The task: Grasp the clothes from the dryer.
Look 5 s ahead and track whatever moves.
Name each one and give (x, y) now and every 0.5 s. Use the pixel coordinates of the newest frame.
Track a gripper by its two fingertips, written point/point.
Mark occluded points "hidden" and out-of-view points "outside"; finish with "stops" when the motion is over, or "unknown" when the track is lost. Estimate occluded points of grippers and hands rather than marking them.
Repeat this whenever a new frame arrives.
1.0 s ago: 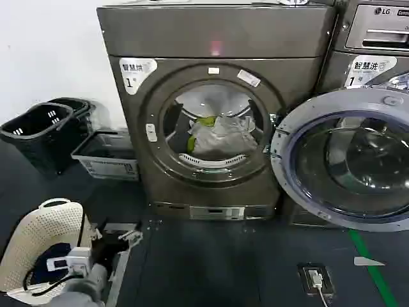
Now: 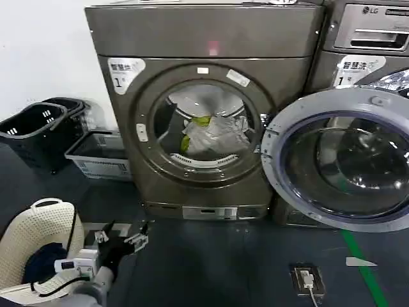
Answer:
light gray garment: (215, 137) (207, 137) (200, 137) (198, 139) (196, 142) (194, 146) (195, 153) (195, 161) (190, 173) (189, 183) (188, 192)
black robot gripper: (114, 221)/(147, 222) (115, 222)/(148, 223) (116, 222)/(149, 224) (118, 220)/(150, 222) (120, 218)/(152, 220) (122, 218)/(154, 220) (124, 218)/(156, 221) (127, 219)/(158, 223) (130, 220)/(161, 222) (132, 222)/(163, 224) (137, 221)/(167, 223)

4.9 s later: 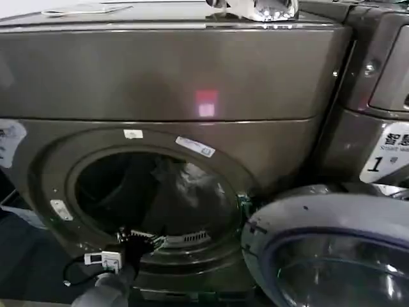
light gray garment: (188, 191) (187, 197) (187, 198) (187, 198) (187, 198) (187, 198) (189, 199) (193, 200) (195, 201) (198, 203) (190, 191)
black robot gripper: (134, 224)/(164, 226) (150, 208)/(177, 211) (159, 178)/(181, 180) (173, 177)/(190, 188) (176, 195)/(179, 211) (176, 203)/(178, 219) (180, 208)/(183, 221) (186, 213)/(190, 221) (188, 208)/(192, 212) (184, 186)/(188, 189) (175, 171)/(180, 174)

